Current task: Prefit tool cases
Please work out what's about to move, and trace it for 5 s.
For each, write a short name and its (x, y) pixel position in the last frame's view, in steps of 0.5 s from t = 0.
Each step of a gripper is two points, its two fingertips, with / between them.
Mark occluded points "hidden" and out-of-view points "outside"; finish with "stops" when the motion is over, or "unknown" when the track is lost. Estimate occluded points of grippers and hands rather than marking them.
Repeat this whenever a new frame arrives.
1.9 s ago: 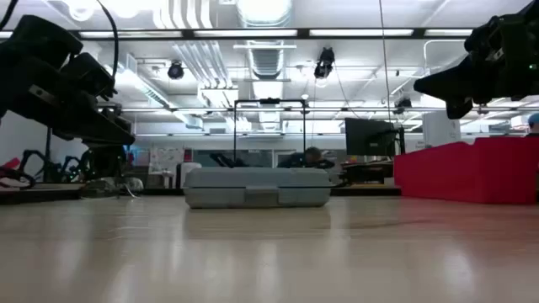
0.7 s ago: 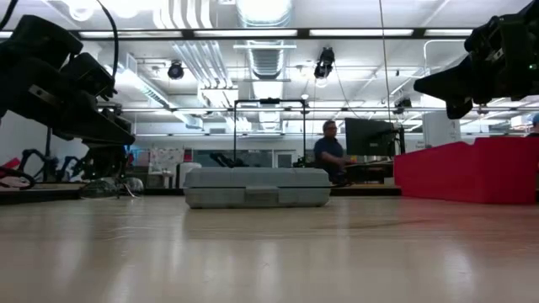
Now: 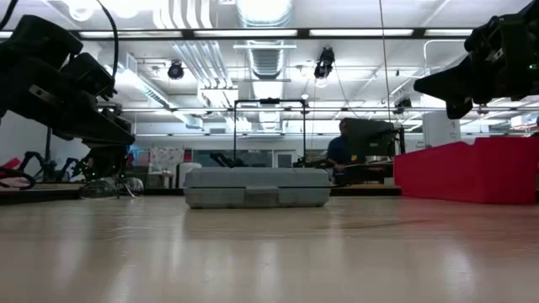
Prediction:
robot's left gripper: (131, 143)/(128, 141) (131, 143)/(128, 141) (131, 142)/(128, 141) (131, 143)/(128, 141) (131, 142)/(128, 140) (141, 137)/(139, 135) (153, 105)/(152, 102) (157, 91)/(155, 88) (157, 76)/(156, 72) (153, 64)/(152, 61) (155, 78)/(154, 76)
robot's right gripper: (415, 87)/(415, 88) (415, 87)/(415, 88) (415, 86)/(415, 87) (414, 72)/(414, 73) (410, 43)/(409, 44) (374, 63)/(374, 64) (339, 89)/(338, 90) (313, 112)/(312, 112) (259, 139)/(259, 138) (259, 164)/(257, 159) (269, 156)/(267, 142)

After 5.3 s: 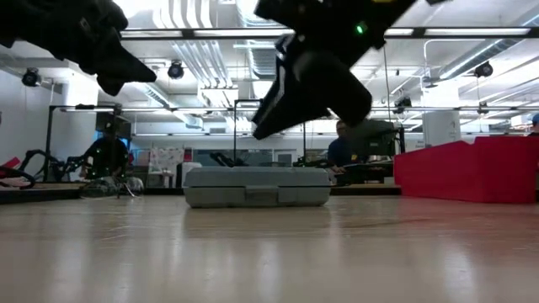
robot's left gripper: (155, 81)/(154, 78) (155, 78)/(155, 76) (155, 79)/(154, 76) (155, 79)/(154, 77) (156, 84)/(155, 82) (156, 83)/(155, 81) (154, 86)/(153, 84) (152, 93)/(151, 91) (172, 102)/(172, 100) (192, 84)/(191, 82) (194, 85)/(194, 83)
robot's right gripper: (255, 133)/(254, 121) (258, 182)/(257, 163) (255, 187)/(257, 171) (256, 192)/(257, 177) (259, 192)/(260, 178) (259, 191)/(259, 183) (256, 194)/(256, 186) (258, 150)/(261, 149) (298, 112)/(304, 113) (354, 174)/(358, 171) (338, 185)/(340, 180)

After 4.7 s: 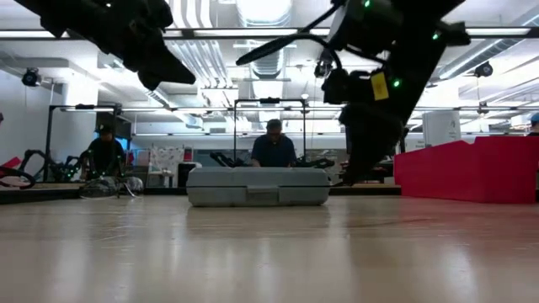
gray plastic tool case: (259, 187) (259, 187) (259, 187) (259, 187) (259, 187) (271, 187) (291, 188) (311, 189) (312, 189) (306, 189) (296, 189)
robot's left gripper: (195, 83)/(194, 81) (193, 87)/(193, 85) (190, 93)/(190, 91) (174, 87)/(174, 86) (160, 82)/(160, 81) (154, 79)/(154, 78) stops
robot's right gripper: (347, 184)/(351, 181) (337, 186)/(339, 181) (314, 159)/(319, 156) (272, 142)/(277, 142) (238, 153)/(242, 152) (231, 158)/(235, 157) (258, 183)/(257, 181) (319, 156)/(311, 158) (362, 141)/(358, 145) (386, 175)/(382, 176) (342, 174)/(339, 172)

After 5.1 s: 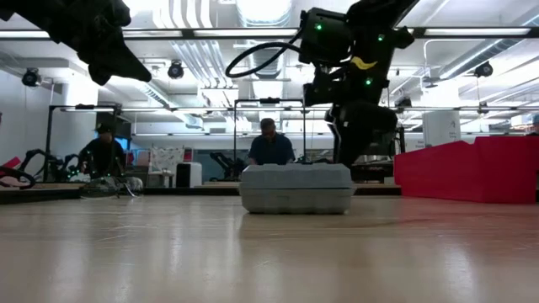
gray plastic tool case: (296, 189) (296, 189) (296, 189) (296, 189) (296, 189) (293, 189) (290, 189) (287, 189) (283, 188) (266, 178) (258, 171)
robot's right gripper: (339, 173)/(336, 171) (362, 167)/(355, 167) (353, 189)/(346, 185) (356, 198)/(350, 194) (348, 199)/(343, 194) (344, 194)/(342, 191) (347, 198)/(346, 196) (342, 196)/(342, 193) (340, 193)/(340, 190) (320, 166)/(320, 166) (303, 145)/(304, 146)

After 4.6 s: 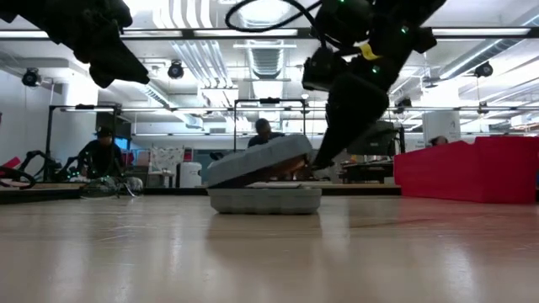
gray plastic tool case: (264, 177) (257, 171) (249, 166) (236, 165) (223, 164) (208, 171) (194, 183) (193, 188) (205, 188) (210, 188) (210, 188)
orange and black screwdriver: (243, 180) (233, 176) (223, 173) (210, 172) (197, 171) hidden hidden hidden hidden hidden hidden
robot's left gripper: (148, 82)/(147, 75) (143, 84)/(140, 75) (147, 91)/(142, 82) (145, 80)/(139, 70) (144, 69)/(137, 56) (141, 63)/(132, 49) (134, 122)/(127, 116) (137, 172)/(136, 171) (153, 182)/(151, 180) (154, 179)/(152, 177) (157, 186)/(156, 187)
robot's right gripper: (316, 163)/(317, 162) (302, 143)/(303, 144) (289, 127)/(291, 130) (272, 109)/(276, 114) (257, 100)/(263, 105) (235, 104)/(241, 108) (255, 160)/(261, 161) (270, 187)/(274, 185) (275, 195)/(278, 191) (283, 182)/(281, 179) (275, 178)/(272, 176)

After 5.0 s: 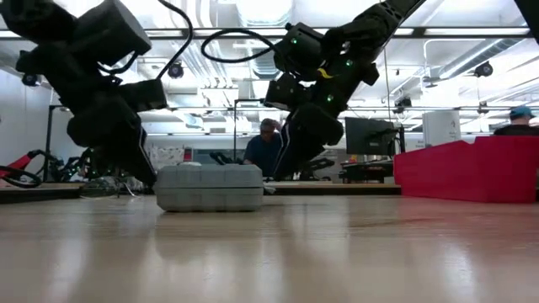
gray plastic tool case: (210, 188) (216, 188) (222, 188) (224, 187) (222, 181) (224, 172) (232, 183) (232, 177) (232, 167) (241, 157) (248, 153)
orange and black screwdriver: hidden hidden hidden hidden hidden hidden (226, 183) (225, 181) (230, 180) (249, 180) (258, 180)
robot's left gripper: (157, 186)/(156, 187) (173, 194)/(171, 196) (175, 192)/(174, 193) (175, 192)/(174, 192) (173, 193)/(172, 194) (178, 189)/(177, 189) (184, 182)/(183, 181) (184, 183)/(182, 182) (187, 180)/(185, 179) (194, 174)/(192, 173) (201, 167)/(199, 165)
robot's right gripper: (275, 178)/(272, 176) (274, 187)/(271, 184) (272, 197)/(268, 194) (269, 194)/(268, 191) (264, 175)/(263, 174) (272, 173)/(270, 172) (280, 183)/(277, 183) (274, 164)/(272, 165) (262, 140)/(261, 144) (247, 118)/(247, 124) (239, 105)/(240, 113)

